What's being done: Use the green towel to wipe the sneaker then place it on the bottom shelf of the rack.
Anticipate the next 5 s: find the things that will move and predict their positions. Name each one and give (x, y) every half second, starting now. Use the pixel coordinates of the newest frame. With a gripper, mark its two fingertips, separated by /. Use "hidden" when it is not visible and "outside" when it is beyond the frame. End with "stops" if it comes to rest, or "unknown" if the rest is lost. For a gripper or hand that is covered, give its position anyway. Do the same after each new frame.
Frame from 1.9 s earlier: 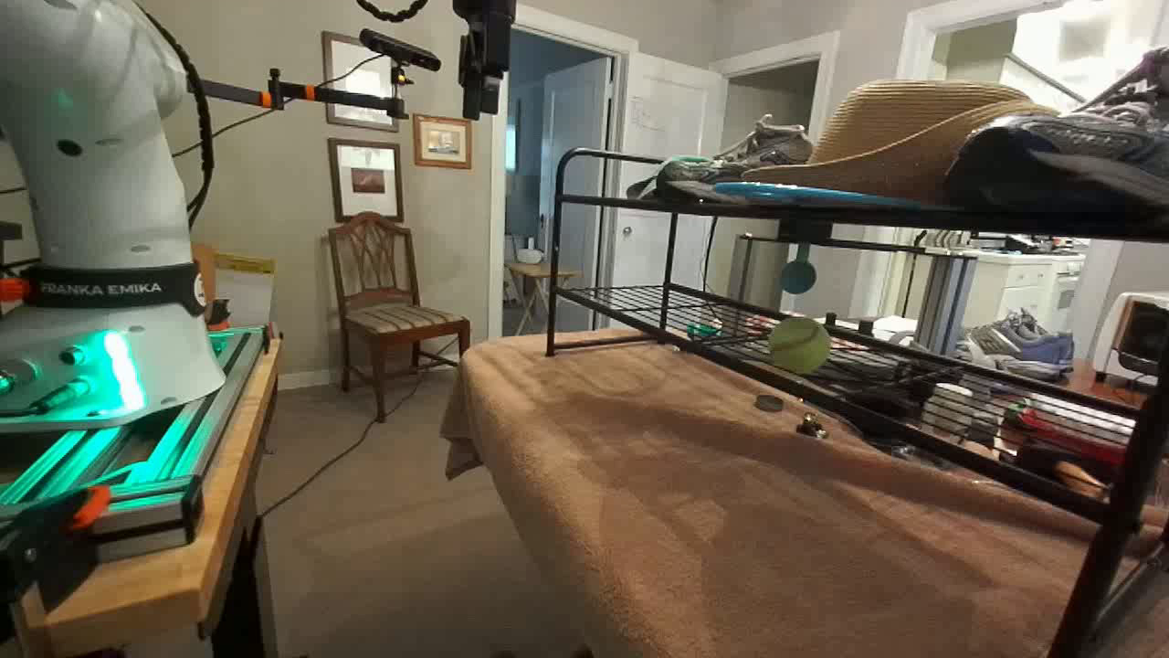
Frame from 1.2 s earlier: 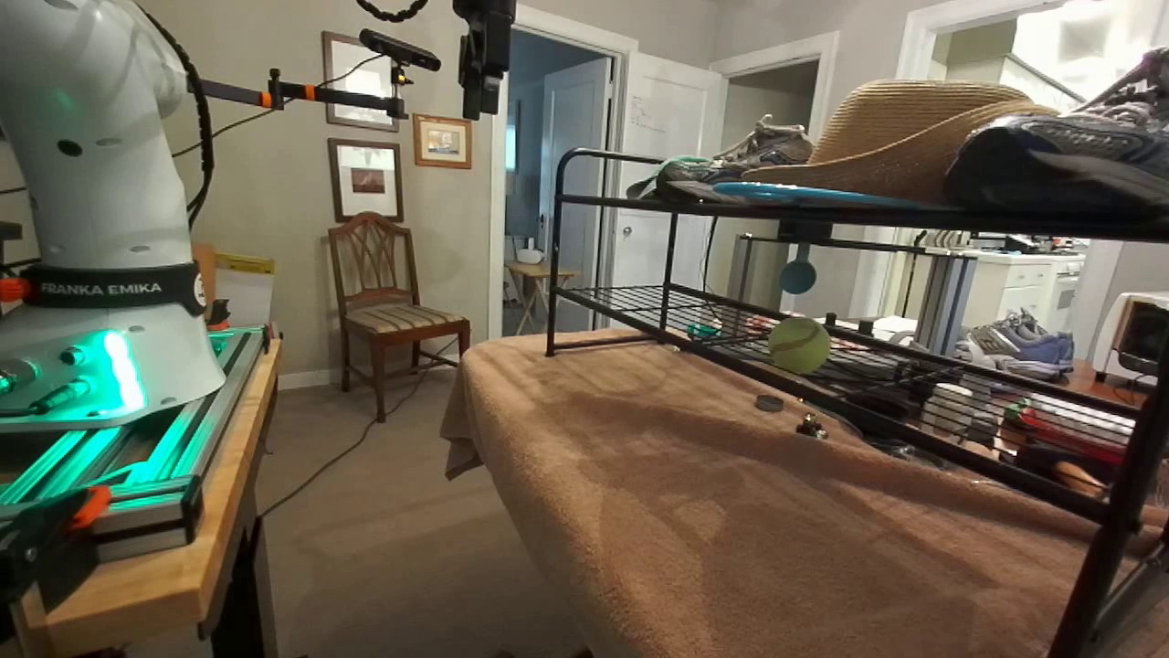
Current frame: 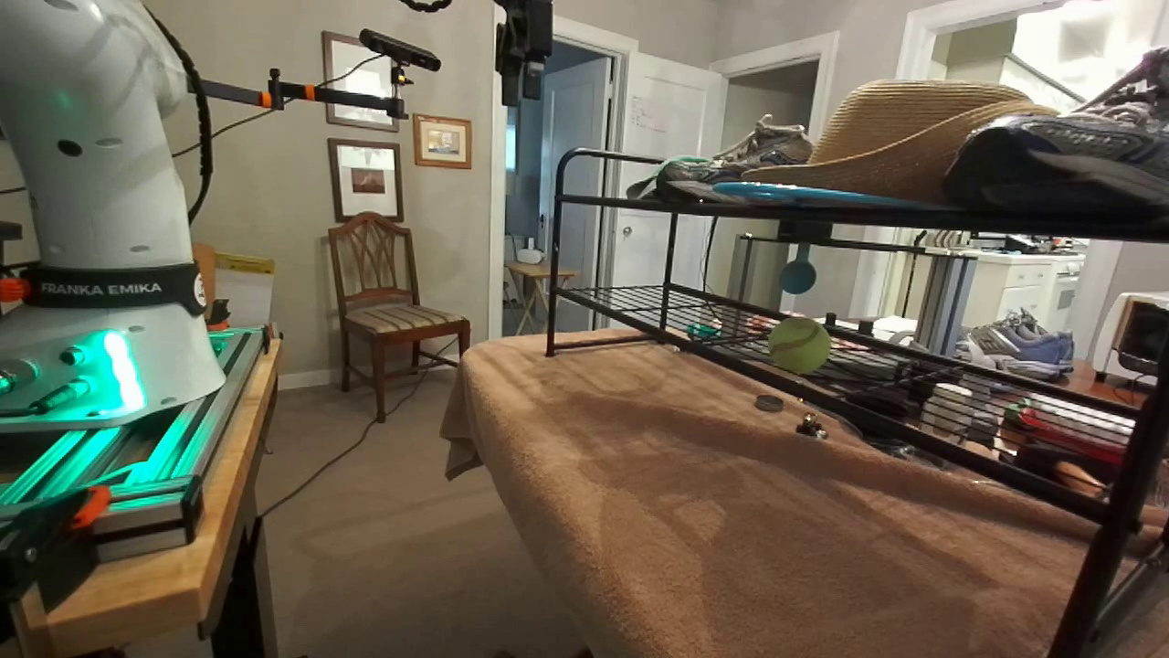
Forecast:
green towel: (678, 177) (678, 177) (678, 177) (678, 177) (678, 177) (678, 177) (678, 177) (673, 171) (662, 159) (652, 147) (622, 120)
gripper: (531, 99)/(510, 107) (596, 98)/(563, 108) (641, 109)/(599, 121) (670, 119)/(628, 130) (671, 119)/(629, 130) (685, 121)/(643, 131) (691, 148)/(658, 152) (682, 161)/(674, 161) (676, 161)/(675, 161) (656, 124)/(655, 124) (634, 74)/(633, 74)

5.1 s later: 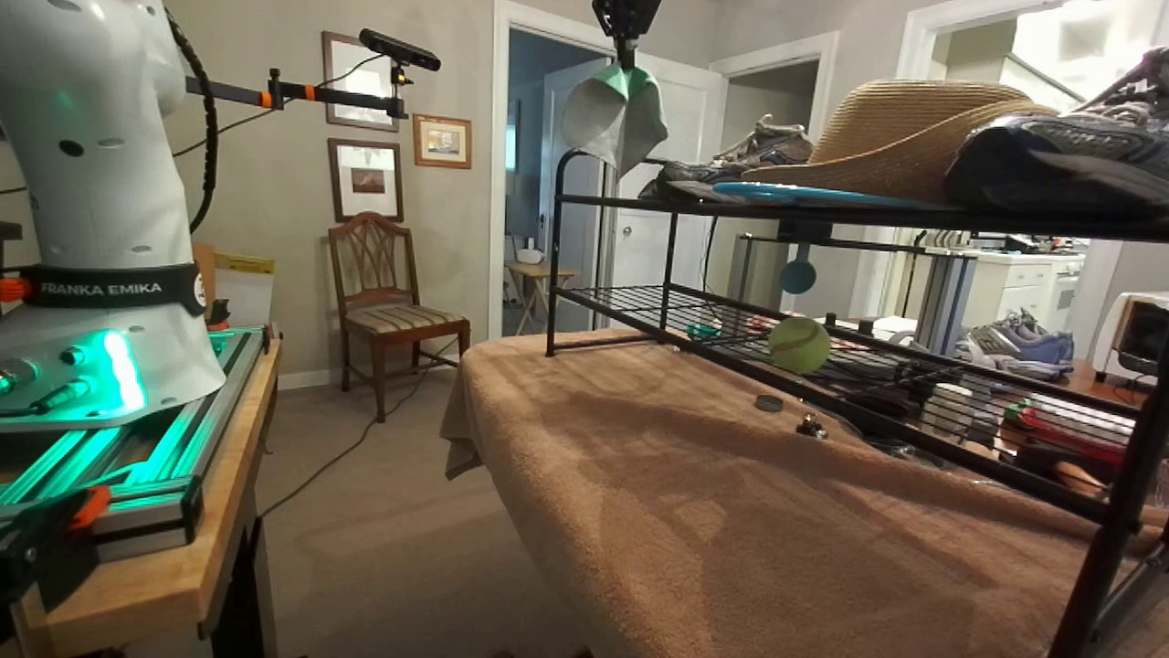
green towel: (616, 115) (614, 107) (672, 126) (677, 144) (683, 163) (703, 171) (706, 176) (699, 177) (696, 174) (703, 168) (723, 160)
gripper: (627, 69)/(626, 69) (628, 52)/(627, 52) (689, 74)/(688, 74) (719, 150)/(717, 151) (710, 178)/(709, 179) (744, 172)/(743, 173) (770, 181)/(768, 181) (712, 185)/(711, 185) (700, 173)/(699, 173) (766, 147)/(764, 148) (808, 108)/(807, 108)

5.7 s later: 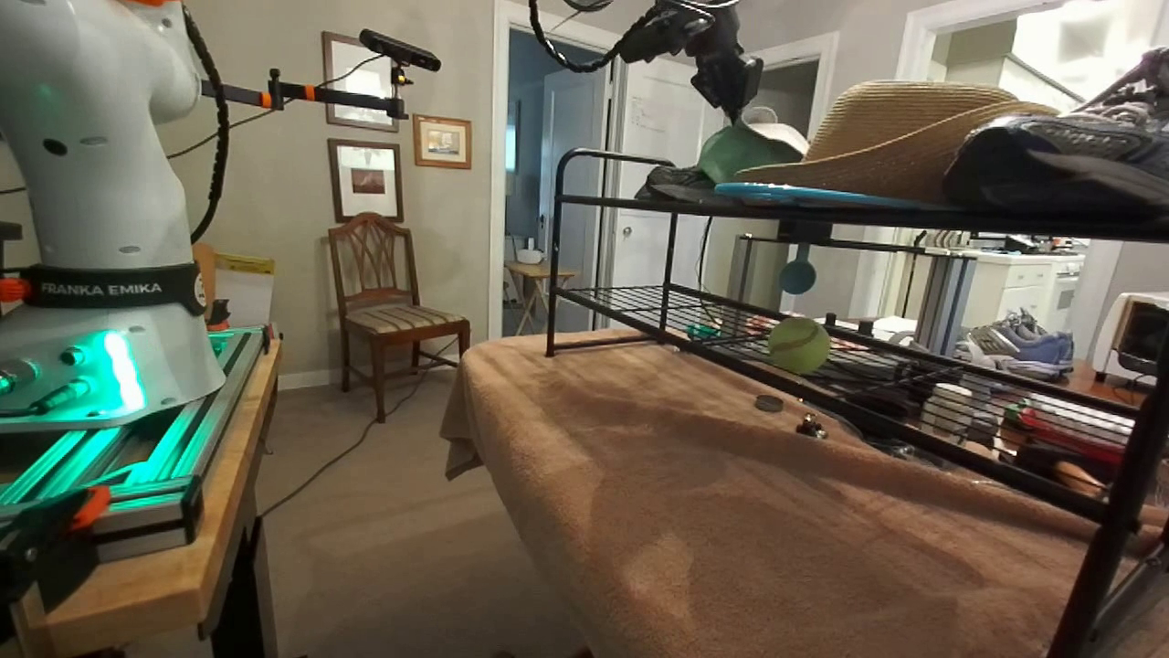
green towel: (749, 150) (711, 162) (693, 174) (681, 177) (672, 176) (709, 153) (753, 127) (772, 134) (760, 147) (736, 157) (701, 161)
gripper: (747, 131)/(745, 131) (702, 142)/(701, 142) (687, 165)/(685, 165) (654, 167)/(652, 167) (656, 161)/(655, 161) (738, 139)/(736, 139) (782, 100)/(781, 101) (819, 98)/(817, 99) (778, 133)/(776, 133) (722, 156)/(720, 156) (683, 166)/(681, 167)

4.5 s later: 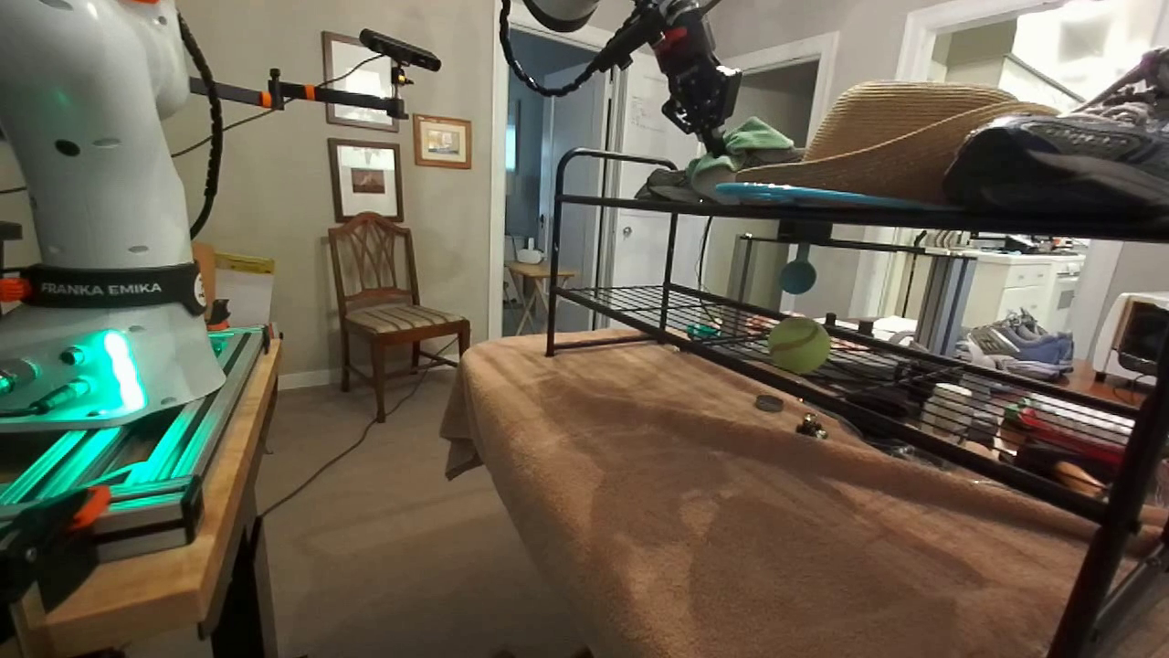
green towel: (734, 157) (700, 161) (681, 168) (713, 156) (717, 161) (692, 170) (661, 171) (627, 180) (564, 237) (543, 285) (614, 295)
gripper: (719, 156)/(718, 157) (680, 167)/(678, 167) (659, 167)/(658, 167) (723, 141)/(722, 141) (751, 141)/(750, 142) (691, 173)/(690, 173) (650, 166)/(648, 166) (609, 146)/(607, 146) (571, 181)/(569, 180) (543, 220)/(541, 220) (607, 246)/(606, 246)

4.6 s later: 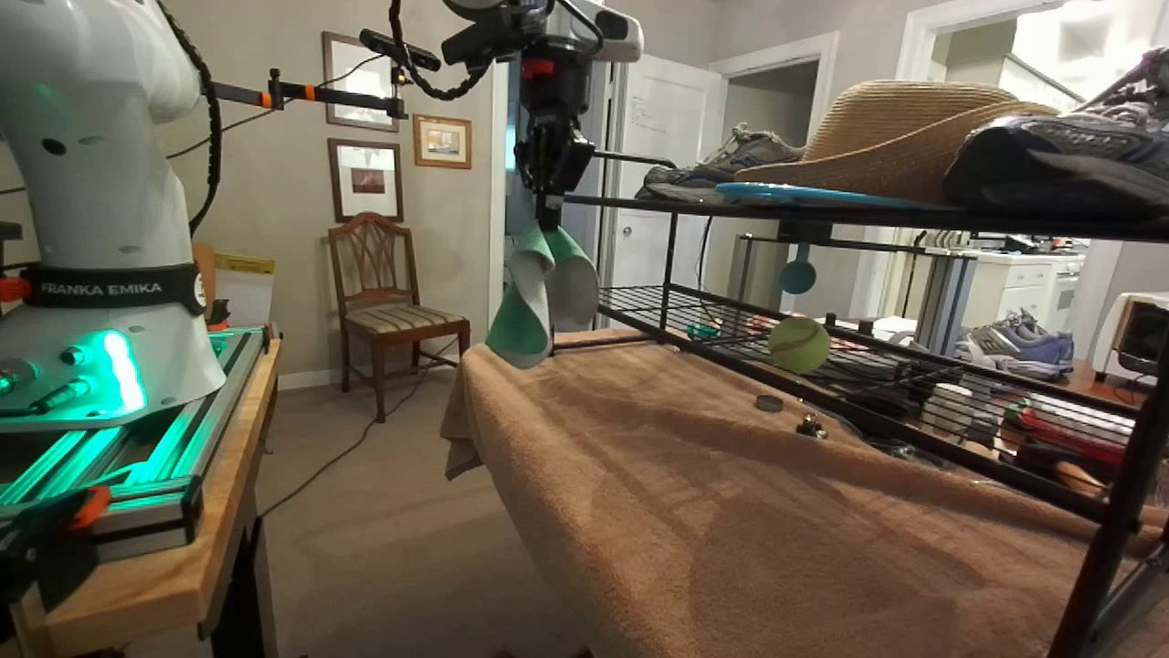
green towel: (541, 294) (632, 296) (699, 290) (732, 291) (724, 311) (712, 324) (711, 327) (704, 341) stops
gripper: (546, 229)/(544, 229) (628, 243)/(627, 244) (707, 235)/(705, 236) (735, 228)/(734, 229) (720, 258)/(718, 259) (715, 269)/(713, 269) (716, 272)/(715, 273) (712, 293)/(710, 294) (707, 311)/(705, 312) (710, 313)/(693, 319) (692, 300)/(654, 307)

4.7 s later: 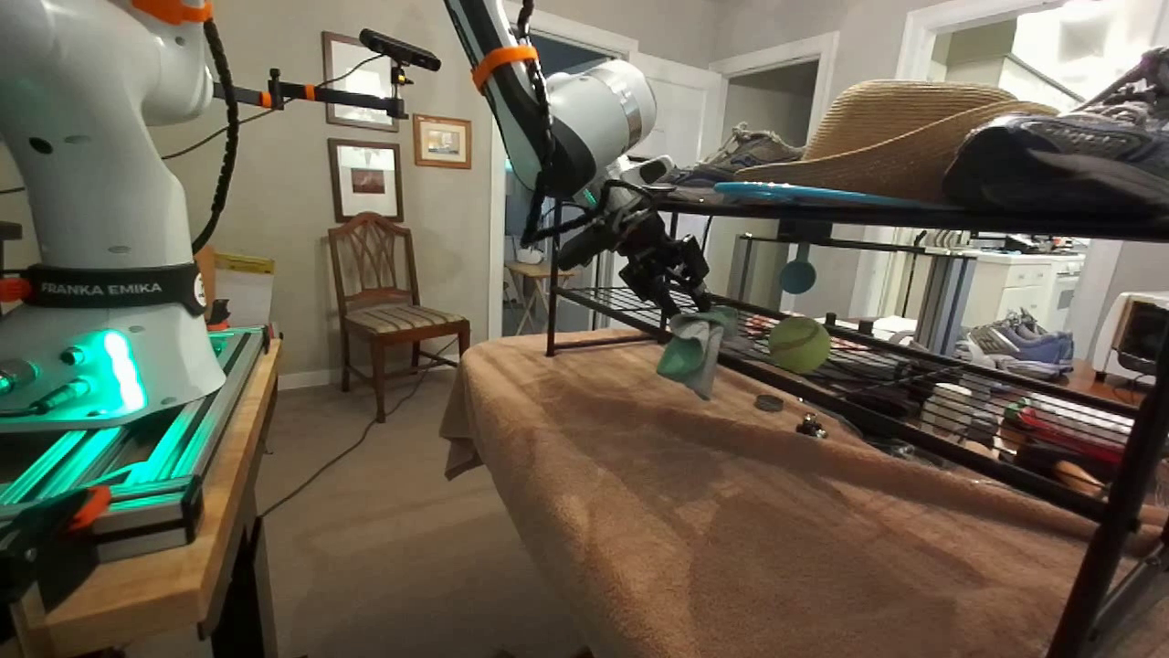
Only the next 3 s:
gripper: (704, 308)/(676, 316) (678, 295)/(640, 297) (615, 322)/(584, 316) (545, 344)/(525, 329) (528, 352)/(518, 333) (524, 327)/(514, 305) (549, 211)/(533, 203)

